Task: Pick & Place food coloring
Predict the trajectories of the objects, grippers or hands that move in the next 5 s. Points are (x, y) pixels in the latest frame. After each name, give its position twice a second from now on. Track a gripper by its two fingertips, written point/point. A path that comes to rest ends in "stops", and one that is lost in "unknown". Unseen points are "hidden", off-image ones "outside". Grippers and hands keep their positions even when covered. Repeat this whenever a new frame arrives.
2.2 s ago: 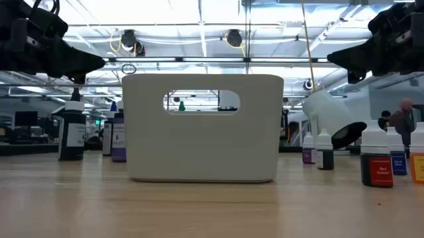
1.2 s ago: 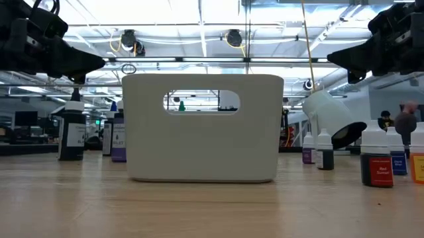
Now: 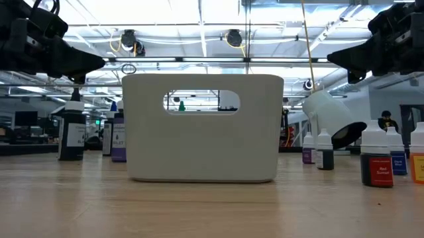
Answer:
robot's right gripper: (328, 50)/(328, 50) (328, 49)/(328, 49) (328, 32)/(328, 32) (296, 39)/(296, 39) (309, 98)/(303, 99) (307, 125)/(301, 125) (309, 138)/(302, 138) (306, 138)/(300, 137) (307, 138)/(302, 138) (309, 140)/(303, 140) (309, 142)/(304, 141)

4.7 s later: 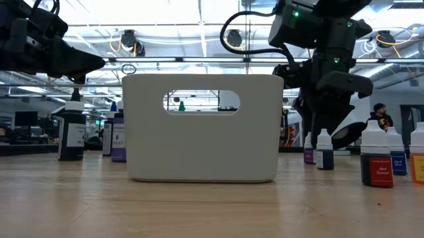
purple food coloring bottle: (310, 149) (310, 149) (311, 149) (311, 149) (313, 149) (313, 149) (305, 138) (291, 121) (245, 93) (217, 76) hidden
robot's right gripper: (309, 142)/(304, 141) (309, 142)/(303, 141) (308, 142)/(304, 141) (305, 141)/(303, 141) (308, 142)/(305, 141) (310, 142)/(306, 142) (309, 142)/(307, 142) (284, 112)/(283, 112) (233, 58)/(232, 59) (214, 103)/(212, 103) (216, 145)/(214, 144)

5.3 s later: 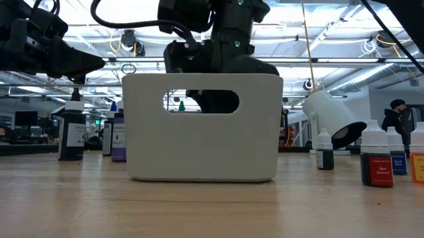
robot's right gripper: (214, 146)/(212, 145) (217, 147)/(211, 145) (225, 96)/(220, 96) (310, 88)/(302, 89) (337, 125)/(326, 122) (333, 128)/(323, 127) (326, 130)/(317, 129) (322, 134)/(313, 133) (322, 134)/(312, 133) (328, 143)/(319, 141) (326, 143)/(317, 141)

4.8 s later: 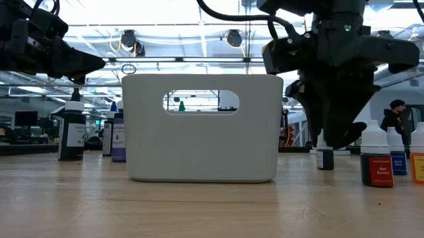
dark food coloring bottle with pale label: (325, 150) (325, 150) (325, 150) (325, 150) (325, 150) (325, 150) (326, 151) (326, 151) (327, 151) (311, 128) (246, 51)
robot's right gripper: (326, 143)/(317, 141) (326, 143)/(316, 141) (333, 156)/(326, 155) (333, 156)/(323, 155) (331, 155)/(319, 154) (326, 155)/(316, 154) (328, 154)/(321, 155) (325, 154)/(317, 154) (327, 154)/(321, 155) (306, 124)/(302, 125) (238, 55)/(235, 58)

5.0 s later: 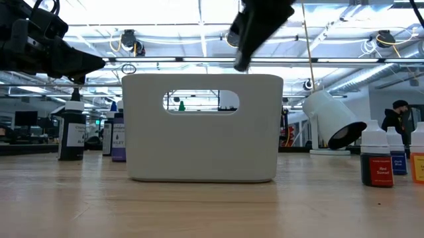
dark food coloring bottle with pale label: (246, 51) (218, 62) (220, 108) hidden hidden hidden hidden hidden hidden hidden hidden
robot's right gripper: (238, 55)/(235, 58) (215, 71)/(212, 73) (221, 112)/(217, 113) (235, 138)/(231, 138) (227, 139)/(222, 140) (234, 153)/(230, 153) (235, 153)/(229, 153) (235, 151)/(226, 151) (243, 100)/(235, 104) (325, 62)/(318, 64) (359, 96)/(353, 96)

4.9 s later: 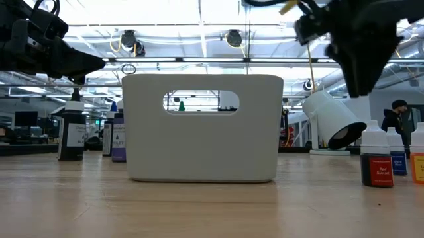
robot's right gripper: (360, 92)/(353, 91) (368, 118)/(363, 119) (360, 122)/(354, 123) (363, 131)/(356, 132) (364, 136)/(358, 136) (367, 136)/(360, 136) (366, 137)/(360, 137) (373, 146)/(366, 146) stops

